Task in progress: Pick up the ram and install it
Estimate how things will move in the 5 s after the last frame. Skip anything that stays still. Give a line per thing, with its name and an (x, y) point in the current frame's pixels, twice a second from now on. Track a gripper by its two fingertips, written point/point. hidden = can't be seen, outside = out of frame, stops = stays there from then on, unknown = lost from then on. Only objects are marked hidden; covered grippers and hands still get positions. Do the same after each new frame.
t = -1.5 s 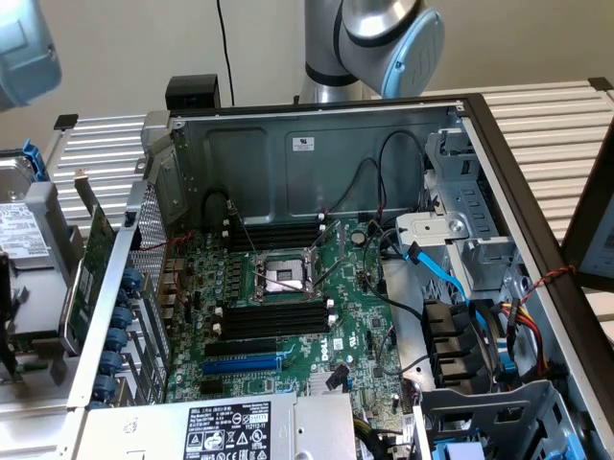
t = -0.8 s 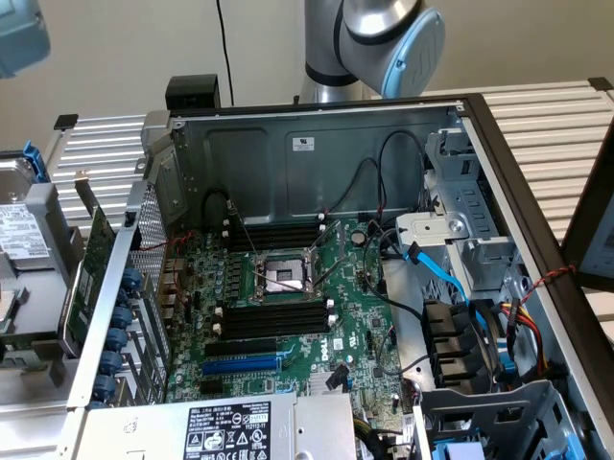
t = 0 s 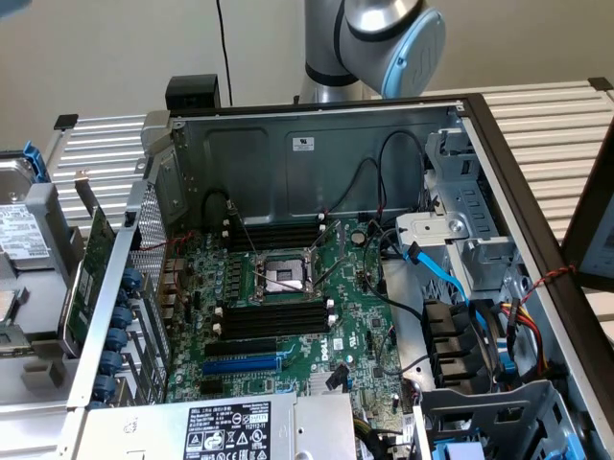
green RAM stick: (8, 337) (7, 318) (6, 299) (5, 280) (4, 260) (5, 235) (7, 210) (8, 185) (8, 158) (9, 132) (15, 112)

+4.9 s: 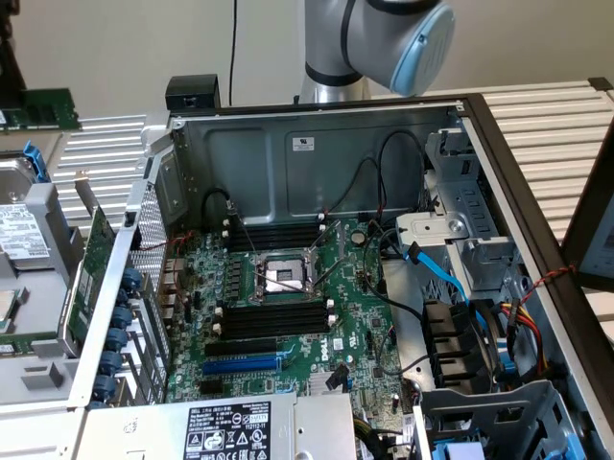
green RAM stick: (10, 111) (35, 115) (61, 119) (87, 124) (113, 128) (141, 132) (163, 130) (176, 116) (200, 118) (222, 123) (242, 133)
black two-finger gripper: (10, 107)/(15, 101) (40, 111)/(45, 105) (69, 116)/(75, 109) (99, 120)/(104, 113) (129, 124)/(134, 117) (159, 129)/(163, 122) (181, 127)/(185, 120) (194, 113)/(198, 106) (218, 115)/(221, 109) (240, 121)/(243, 114) (260, 130)/(262, 123)

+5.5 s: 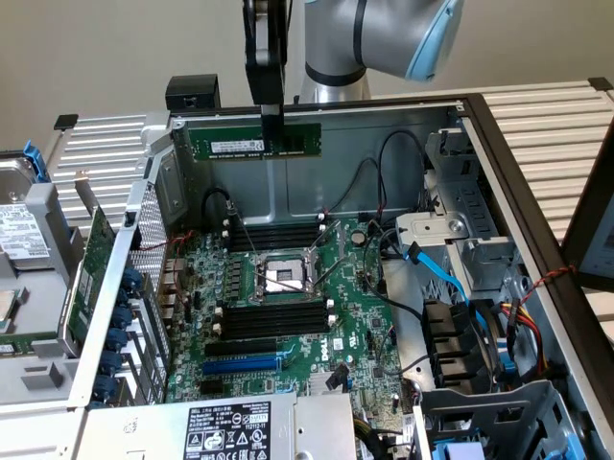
green RAM stick: (255, 142) (257, 151) (257, 156) (258, 160) (259, 167) (259, 173) (260, 180) (261, 186) (261, 190) (262, 195) (264, 202)
black two-finger gripper: (272, 139)/(273, 132) (274, 148)/(275, 141) (274, 154)/(275, 147) (274, 157)/(275, 150) (275, 164)/(276, 157) (276, 170)/(277, 164) (277, 177)/(278, 171) (277, 183)/(278, 177) (278, 188)/(278, 182) (278, 192)/(279, 186) (280, 199)/(281, 194)

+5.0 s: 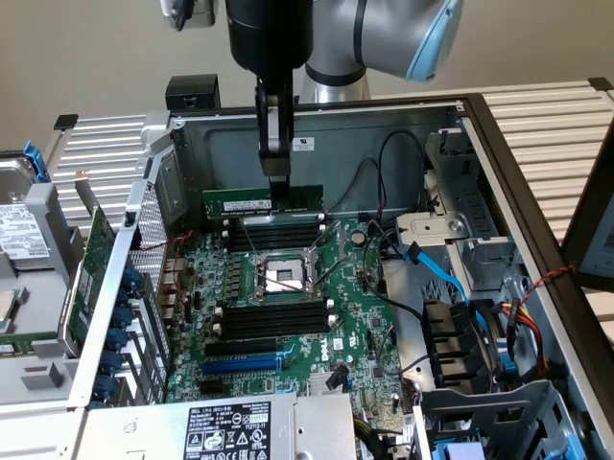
green RAM stick: (264, 202) (265, 210) (266, 219) (268, 227) (268, 233) (269, 239) (269, 245) (270, 250) (270, 254) (271, 258) (271, 267)
black two-finger gripper: (280, 199)/(281, 194) (282, 207)/(283, 202) (283, 216)/(284, 210) (284, 224)/(285, 218) (284, 230)/(285, 224) (285, 236)/(285, 230) (285, 242)/(286, 236) (285, 247)/(286, 241) (286, 251)/(287, 245) (286, 256)/(287, 250) (287, 264)/(288, 258)

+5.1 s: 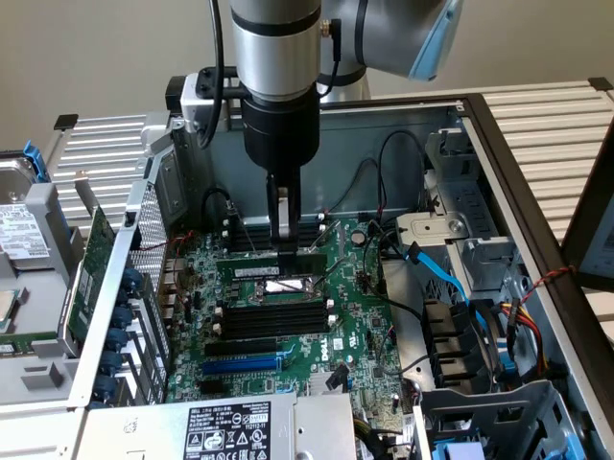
green RAM stick: (272, 268) (272, 275) (272, 281) (273, 286) (273, 291) (274, 295) (274, 298) (274, 300) stops
black two-finger gripper: (287, 265)/(288, 260) (287, 272)/(288, 266) (288, 278)/(289, 272) (288, 283)/(289, 278) (288, 288)/(289, 282) (288, 291)/(289, 285) (289, 294)/(290, 288) (289, 297)/(290, 291) stops

